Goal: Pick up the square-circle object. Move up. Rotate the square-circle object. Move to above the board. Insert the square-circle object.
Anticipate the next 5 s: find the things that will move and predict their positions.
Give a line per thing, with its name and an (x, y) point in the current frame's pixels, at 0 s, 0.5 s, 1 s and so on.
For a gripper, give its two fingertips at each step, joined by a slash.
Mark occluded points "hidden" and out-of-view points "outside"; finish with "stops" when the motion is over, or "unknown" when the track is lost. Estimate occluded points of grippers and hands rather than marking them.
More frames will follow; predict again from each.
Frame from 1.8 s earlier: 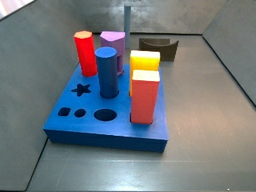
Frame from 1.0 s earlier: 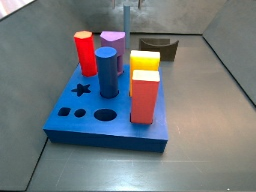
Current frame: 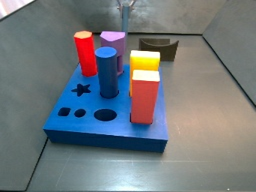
gray-blue two-legged square-circle peg: (125, 26) (125, 27) (125, 22) (120, 13) (112, 7) (111, 8) (111, 19) (111, 28) (111, 30) (111, 32) (111, 32)
gripper: (131, 18)/(121, 18) (132, 19)/(122, 19) (133, 15)/(122, 15) (129, 1)/(117, 0) outside outside (119, 10)/(106, 10) (124, 27)/(103, 27) (127, 13)/(100, 13) (126, 3)/(98, 2) (124, 5)/(100, 1)

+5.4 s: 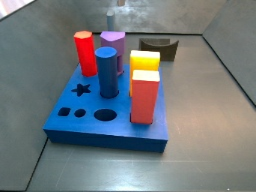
gray-blue two-legged square-circle peg: (111, 32) (111, 32) (111, 32) (111, 32) (111, 32) (109, 27) (104, 14) (100, 0) (100, 0) (106, 0) (116, 0)
gripper: (122, 6)/(103, 1) (117, 6)/(107, 0) (113, 7)/outside (111, 13)/(112, 6) (112, 31)/(113, 22) (110, 23)/(111, 19) (104, 2)/outside outside outside outside outside

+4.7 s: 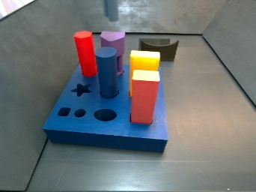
gray-blue two-legged square-circle peg: (110, 0) (120, 0) (120, 0) (117, 0) (108, 0) (91, 10) (82, 38) (75, 62) (63, 73) (60, 79) (66, 86)
gripper: outside outside outside outside outside outside (93, 26)/(68, 25) (92, 62)/(69, 61) (73, 66)/(49, 66) (71, 69)/(48, 68) (80, 84)/(59, 82)

